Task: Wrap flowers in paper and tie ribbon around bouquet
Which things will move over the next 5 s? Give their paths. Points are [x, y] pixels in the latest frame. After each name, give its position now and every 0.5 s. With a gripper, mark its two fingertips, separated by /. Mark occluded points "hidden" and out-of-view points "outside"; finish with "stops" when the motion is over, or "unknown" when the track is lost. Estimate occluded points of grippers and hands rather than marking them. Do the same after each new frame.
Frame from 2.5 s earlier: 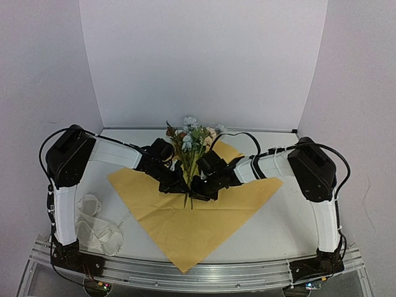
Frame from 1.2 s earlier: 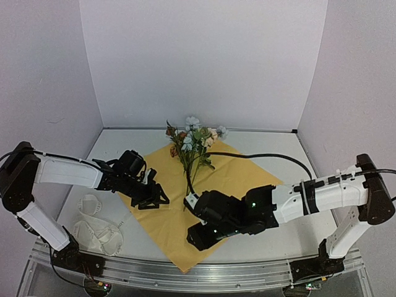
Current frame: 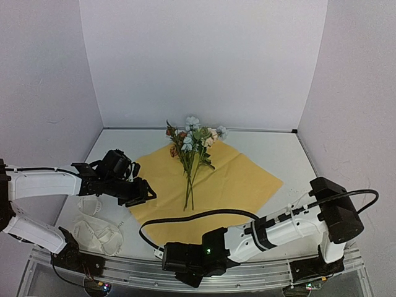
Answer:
yellow and orange wrapping paper: [194, 197] [193, 196] [193, 191] [193, 182] [193, 180] stops
left gripper: [156, 197]/[145, 202] [155, 194]/[144, 199] [153, 180]/[143, 186] [156, 163]/[146, 169] [164, 169]/[156, 173] [173, 182]/[168, 185] [171, 187]/[166, 189] [169, 191]/[164, 194] [167, 194]/[162, 197] [167, 193]/[161, 195] [174, 192]/[168, 196]
right gripper: [176, 277]/[192, 285] [177, 265]/[188, 272] [175, 222]/[183, 228] [176, 170]/[181, 176] [180, 160]/[185, 165] [181, 168]/[187, 173] [185, 183]/[191, 188] [190, 199]/[196, 203] [192, 211]/[197, 215] [190, 208]/[194, 213] [191, 200]/[194, 204]

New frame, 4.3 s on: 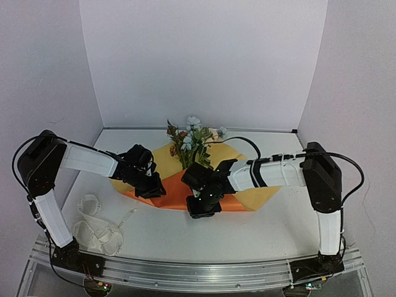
left gripper: [166, 194]/[161, 196] [168, 191]/[162, 194] [184, 196]/[179, 199] [182, 198]/[177, 201] [181, 200]/[176, 202] [181, 200]/[175, 202] [187, 200]/[182, 203] [191, 203]/[186, 206] stops
right gripper: [189, 213]/[193, 218] [191, 201]/[194, 205] [189, 199]/[193, 203] [193, 206]/[198, 210] [197, 212]/[201, 216] [197, 208]/[201, 212] [198, 206]/[201, 210] [199, 207]/[203, 210] [219, 208]/[222, 212] [246, 208]/[251, 214] [247, 207]/[258, 215]

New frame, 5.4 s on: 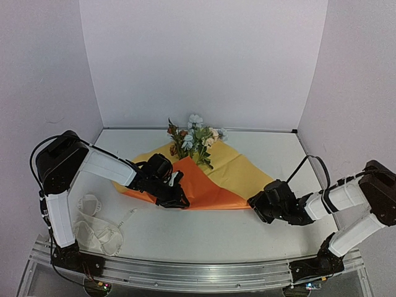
flower bouquet: [195, 148] [195, 148] [195, 148] [201, 149] [206, 152] stops
yellow and orange wrapping paper: [196, 178] [195, 178] [196, 178] [202, 179] [206, 183] [200, 183] [194, 183] [190, 182] [189, 182] stops
left gripper: [189, 205]/[184, 208] [189, 205]/[184, 208] [190, 204]/[185, 207] [197, 201]/[192, 204] [222, 201]/[217, 203] [225, 204]/[221, 206] [228, 206]/[225, 209] [230, 208]/[227, 210] [227, 205]/[223, 207] [215, 204]/[211, 206] [200, 202]/[196, 204]
right gripper: [247, 201]/[258, 215] [247, 203]/[256, 214] [248, 204]/[255, 211] [260, 203]/[262, 207] [264, 208]/[266, 210] [254, 196]/[255, 200] [243, 185]/[245, 189] [237, 180]/[239, 185] [238, 182]/[240, 186] [228, 181]/[230, 185] [215, 179]/[217, 182]

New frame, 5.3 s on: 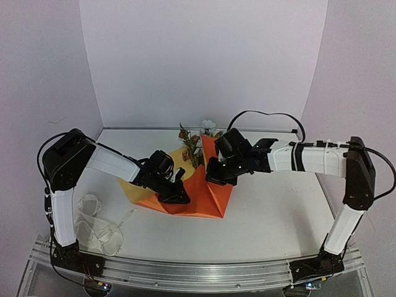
left gripper: [190, 201]/[186, 204] [187, 189]/[182, 193] [184, 169]/[177, 174] [186, 170]/[180, 174] [186, 171]/[183, 173] [188, 169]/[185, 172] [189, 169]/[186, 172] [190, 170]/[187, 172] stops
right gripper: [205, 178]/[208, 181] [195, 190]/[198, 193] [193, 192]/[196, 196] [190, 193]/[197, 197] [196, 191]/[206, 195] [210, 184]/[219, 190] [217, 176]/[225, 184] [223, 171]/[230, 179] [227, 170]/[237, 178] [225, 180]/[234, 187] [218, 194]/[226, 200]

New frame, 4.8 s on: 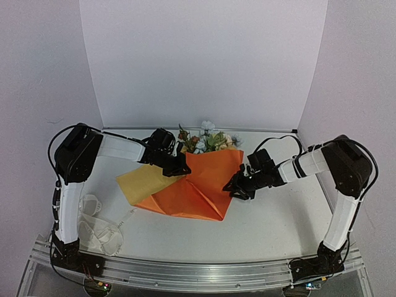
left gripper: [191, 172]/[187, 174] [191, 172]/[187, 174] [191, 173]/[187, 174] [199, 175]/[195, 178] [205, 179]/[201, 182] [203, 191]/[199, 193] [199, 196]/[196, 198] [194, 191]/[190, 194] [189, 186]/[184, 190] [160, 196]/[153, 202] [153, 204]/[146, 212]
right gripper: [223, 189]/[230, 196] [210, 205]/[219, 209] [211, 215]/[215, 220] [211, 217]/[215, 221] [211, 217]/[215, 222] [211, 218]/[214, 222] [209, 217]/[213, 220] [205, 214]/[209, 218] [202, 211]/[205, 215] [196, 204]/[199, 208] [187, 196]/[191, 200]

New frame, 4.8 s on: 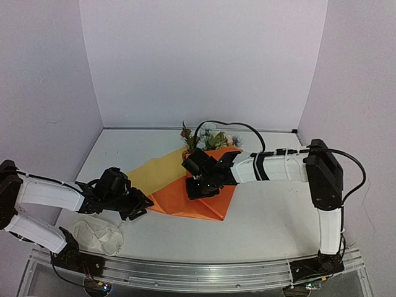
yellow and orange wrapping paper: [186, 183] [186, 183] [189, 182] [194, 180] [200, 179] [202, 179] [206, 178] [208, 179] [205, 179] stops
left gripper: [153, 204]/[147, 212] [152, 205]/[146, 213] [156, 197]/[152, 203] [162, 189]/[159, 193] [170, 188]/[168, 191] [178, 189]/[176, 192] [191, 193]/[190, 196] [197, 198]/[194, 201] [191, 198]/[189, 201] [182, 196]/[180, 199] [174, 195]/[172, 198]
right gripper: [187, 196]/[191, 199] [187, 197]/[191, 201] [186, 197]/[190, 201] [185, 197]/[189, 201] [185, 189]/[189, 193] [217, 200]/[221, 204] [219, 201]/[225, 204] [216, 200]/[224, 204] [213, 203]/[222, 207] [194, 206]/[207, 212] [177, 210]/[194, 217]

